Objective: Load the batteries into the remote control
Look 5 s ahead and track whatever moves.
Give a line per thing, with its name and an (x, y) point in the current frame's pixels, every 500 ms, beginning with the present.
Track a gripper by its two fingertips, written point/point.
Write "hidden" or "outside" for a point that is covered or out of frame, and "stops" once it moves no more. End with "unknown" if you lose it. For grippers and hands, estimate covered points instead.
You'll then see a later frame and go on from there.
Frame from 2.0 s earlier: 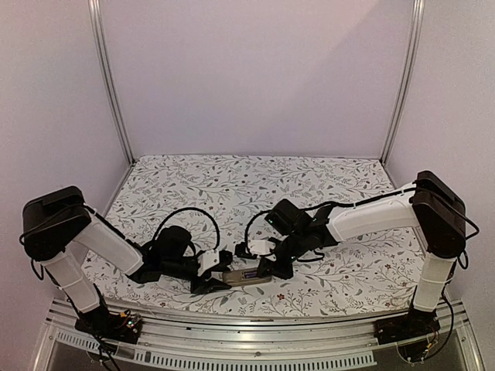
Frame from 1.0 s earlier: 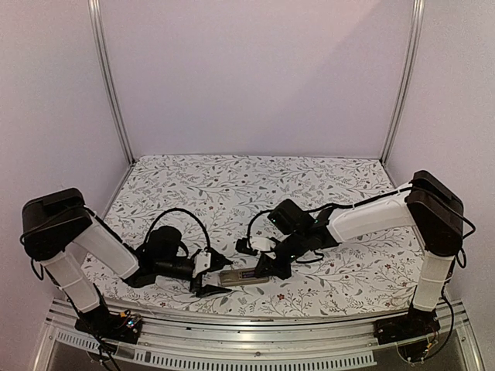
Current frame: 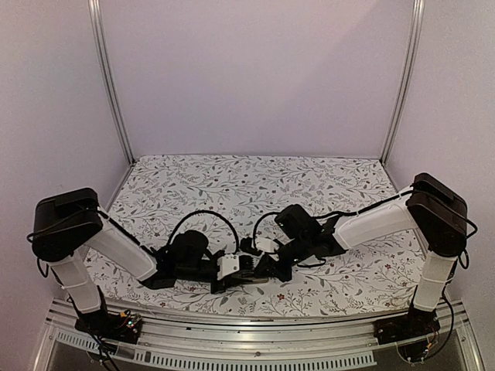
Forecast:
robot's left gripper: (250, 270)/(251, 282) (253, 263)/(257, 275) (232, 273)/(237, 290) (234, 267)/(239, 280) (240, 267)/(244, 280) (240, 268)/(244, 281) (242, 271)/(243, 288) (249, 269)/(249, 283) (244, 275)/(243, 288) stops

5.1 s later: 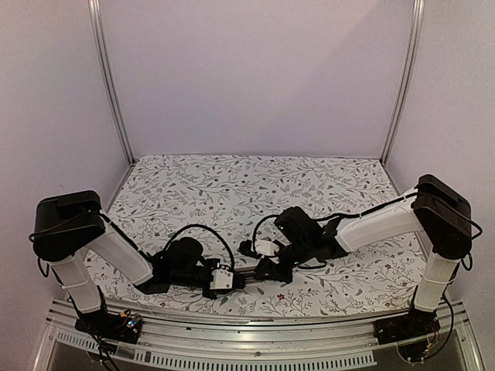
robot's left gripper: (243, 278)/(242, 287) (243, 278)/(242, 287) (243, 278)/(242, 288) (243, 278)/(242, 288) (243, 279)/(242, 288) (243, 274)/(242, 290) (232, 269)/(237, 295) stops

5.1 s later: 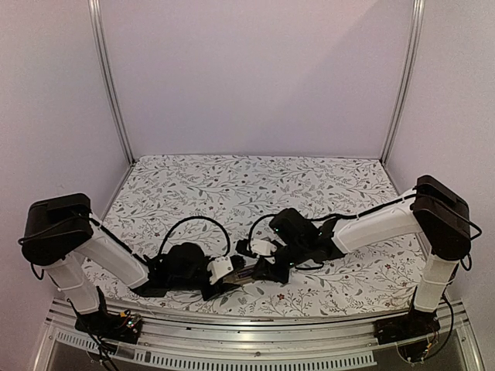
robot's left gripper: (232, 268)/(238, 283) (233, 269)/(237, 287) (242, 266)/(246, 290) (251, 274)/(252, 294) (253, 278)/(254, 292) (247, 278)/(247, 294) (254, 272)/(254, 287) (253, 277)/(253, 279) stops
robot's right gripper: (254, 281)/(256, 275) (255, 283)/(256, 278) (255, 284)/(256, 279) (255, 285)/(256, 280) (255, 285)/(256, 281) (255, 284)/(256, 280) (255, 284)/(256, 280) (256, 282)/(257, 278) (263, 289)/(265, 279) (262, 290)/(266, 268) (256, 289)/(258, 270)

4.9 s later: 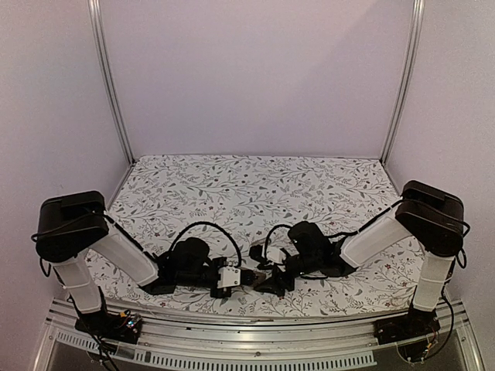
grey remote control: (243, 277) (243, 277) (242, 277) (243, 277) (243, 277) (245, 278) (256, 275) stops
purple battery: (249, 277) (249, 276) (249, 274) (249, 274) (249, 274) (251, 275) (262, 271) stops
robot's left gripper: (250, 279)/(250, 279) (249, 258)/(248, 279) (237, 258)/(238, 291) (232, 262)/(236, 287) (226, 266)/(232, 287) (229, 276)/(232, 290) (239, 272)/(243, 286) stops
robot's right gripper: (256, 290)/(258, 269) (259, 289)/(259, 273) (265, 284)/(264, 266) (272, 274)/(272, 254) (273, 256)/(281, 247) (268, 264)/(275, 263) (265, 264)/(270, 263) (267, 267)/(270, 267) (268, 267)/(268, 267) (263, 270)/(264, 270) (258, 269)/(262, 268)

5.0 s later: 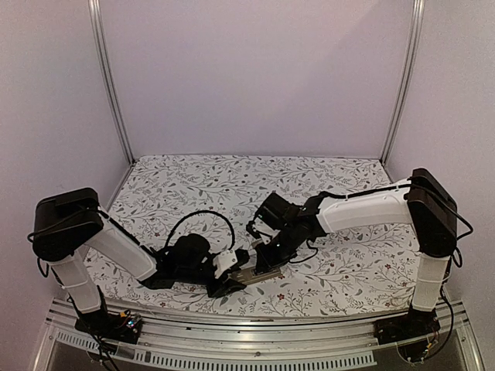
robot's left gripper: (240, 271)/(244, 286) (240, 271)/(244, 285) (240, 271)/(245, 285) (240, 271)/(245, 285) (240, 271)/(245, 285) (240, 271)/(245, 285) (240, 271)/(245, 285) (240, 272)/(244, 286) (240, 271)/(244, 286) (240, 269)/(244, 295) (237, 264)/(238, 295)
robot's right gripper: (258, 269)/(261, 268) (270, 264)/(276, 262) (271, 267)/(275, 266) (270, 268)/(271, 267) (269, 269)/(269, 269) (269, 271)/(269, 271) (269, 272)/(269, 272) (256, 279)/(256, 279) (261, 262)/(262, 261) (260, 230)/(268, 216) (269, 249)/(269, 231)

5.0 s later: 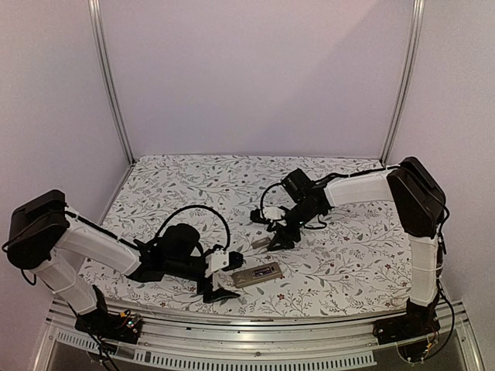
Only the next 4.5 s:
grey battery cover: (261, 243) (261, 243) (262, 244) (267, 243) (264, 266) (265, 268) (264, 270) stops
robot's right gripper: (269, 249)/(269, 231) (267, 246)/(265, 235) (268, 245)/(267, 239) (274, 244)/(273, 238) (272, 266)/(271, 259) (273, 267)/(273, 261) (272, 271)/(271, 265) (270, 271)/(269, 265) stops

